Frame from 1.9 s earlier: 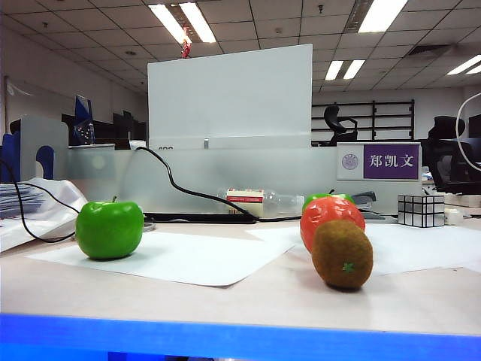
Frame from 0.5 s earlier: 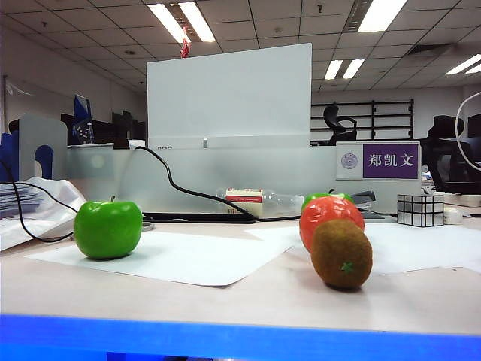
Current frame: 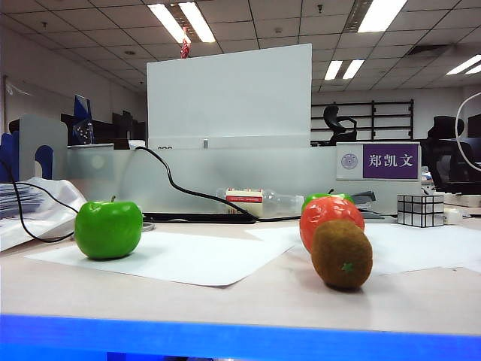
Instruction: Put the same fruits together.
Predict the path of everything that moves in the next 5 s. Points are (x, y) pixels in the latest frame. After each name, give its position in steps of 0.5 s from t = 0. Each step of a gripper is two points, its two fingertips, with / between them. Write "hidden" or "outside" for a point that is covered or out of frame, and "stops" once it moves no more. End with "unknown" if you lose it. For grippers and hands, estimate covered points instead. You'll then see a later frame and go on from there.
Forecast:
brown kiwi: (342, 254) (342, 254) (342, 254) (342, 254) (341, 254) (339, 254) (337, 255) (336, 255) (319, 186) (362, 144) (391, 127)
robot's left gripper: outside (49, 58)/(50, 56) (52, 50)/(58, 35) (54, 44)/(60, 29) (54, 42)/(60, 27) (54, 41)/(61, 26) (55, 41)/(61, 26) (55, 41)/(61, 26) (55, 41)/(61, 25) (55, 40)/(61, 25) (55, 37)/(61, 21)
robot's right gripper: outside (451, 64)/(452, 65) (317, 129)/(323, 130) (328, 176)/(377, 180) (315, 222)/(366, 227) (300, 251)/(353, 252) (296, 256)/(349, 256) (310, 256)/(338, 256) (290, 188)/(317, 191) (340, 129)/(367, 126) (376, 128)/(400, 126)

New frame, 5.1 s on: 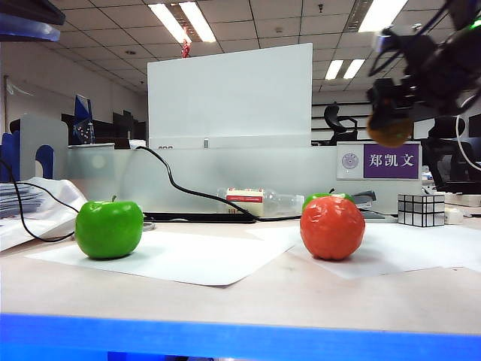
brown kiwi: (390, 127) (363, 159) (388, 165) (384, 189) (380, 196) (377, 205) (377, 211) (377, 214) (375, 213) stops
robot's right gripper: (371, 129)/(394, 127) (347, 163)/(367, 160) (374, 171)/(394, 168) (370, 195)/(389, 193) (367, 203)/(385, 202) (363, 207)/(380, 206) (362, 209)/(380, 208) (362, 216)/(380, 215) (354, 214)/(386, 212) (354, 204)/(388, 201) (347, 131)/(381, 139)

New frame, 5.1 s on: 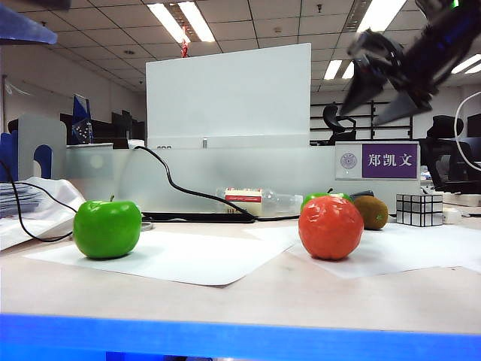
red apple: (332, 229) (332, 229) (332, 229) (332, 229) (331, 229) (322, 228) (313, 228) (309, 228) (306, 227) (304, 216) (335, 176)
robot's left gripper: (53, 39)/(67, 5) (92, 60)/(115, 21) (202, 102)/(230, 71) (202, 99)/(231, 72) (189, 101)/(222, 90) (189, 99)/(222, 88) (190, 87)/(224, 75) (190, 87)/(223, 76) (190, 86)/(224, 75) (193, 87)/(225, 74) (203, 97)/(228, 75)
robot's right gripper: (340, 115)/(373, 127) (330, 62)/(366, 83) (369, 7)/(409, 36) (327, 116)/(372, 140) (309, 177)/(355, 192) (304, 196)/(351, 205) (289, 207)/(338, 216) (280, 226)/(330, 235) (281, 226)/(321, 233) (276, 223)/(316, 232) (301, 173)/(342, 176)

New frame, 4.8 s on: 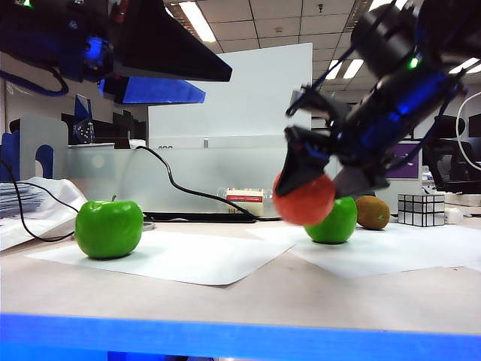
red apple: (304, 196) (365, 156) hidden hidden hidden hidden hidden (479, 164) (479, 191) (479, 208) (479, 215)
robot's left gripper: (203, 96)/(228, 75) (204, 94)/(228, 72) (204, 93)/(229, 70) (204, 88)/(230, 64) (205, 86)/(230, 62) stops
robot's right gripper: (279, 194)/(318, 202) (379, 157)/(423, 154) outside outside outside outside outside (465, 163)/outside (466, 195)/outside (478, 215)/outside (477, 220)/outside

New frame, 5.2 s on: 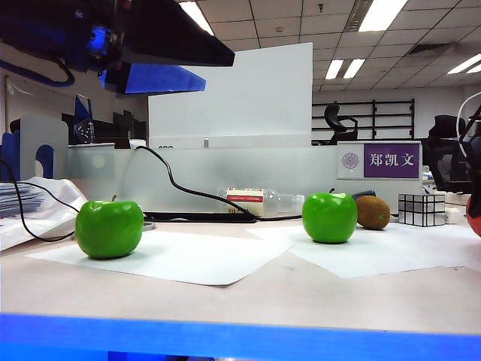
green apple: (329, 218) (329, 218) (329, 218) (329, 218) (329, 218) (329, 218) (329, 218) (329, 218) (332, 218) (339, 218) (340, 218)
robot's left gripper: (203, 84)/(231, 59) (203, 84)/(231, 59) (203, 84)/(230, 60) (224, 96)/(256, 90) (266, 117)/(301, 114) (291, 165)/(326, 166) (303, 186)/(339, 192) (300, 193)/(337, 201) (314, 198)/(352, 207) (322, 199)/(361, 209) (323, 200)/(362, 210)
robot's right gripper: (476, 218)/outside (470, 218)/outside (457, 176)/outside (426, 125)/(471, 139) (369, 50)/(405, 75) (389, 55)/(428, 78) (412, 43)/(453, 69) (398, 30)/(438, 58) (388, 25)/(429, 56) (398, 11)/(440, 40) (398, 10)/(440, 40)

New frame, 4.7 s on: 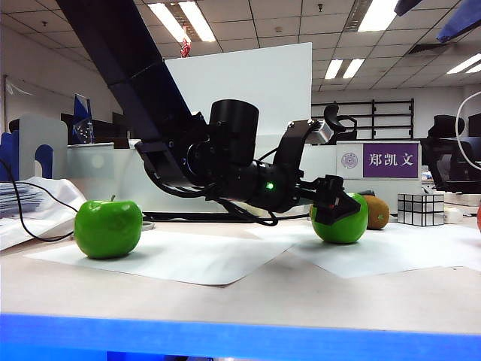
green apple: (340, 218) (340, 218) (329, 220) (316, 222) (293, 204) (254, 170) (199, 173) (158, 194) (147, 219) (145, 233) (147, 234)
robot's left gripper: (323, 199)/(362, 209) (326, 202)/(358, 210) (329, 202)/(360, 212) (324, 174)/(356, 181) (296, 171)/(326, 175) (235, 135)/(267, 137) (159, 151)/(196, 151) (144, 187)/(179, 189) (131, 188)/(163, 189) (133, 213)/(164, 217) (136, 212)/(167, 216)
robot's right gripper: (398, 11)/(440, 40) (397, 9)/(438, 39) (393, 6)/(434, 35) outside/(426, 26) outside/(412, 10) outside outside outside outside stops

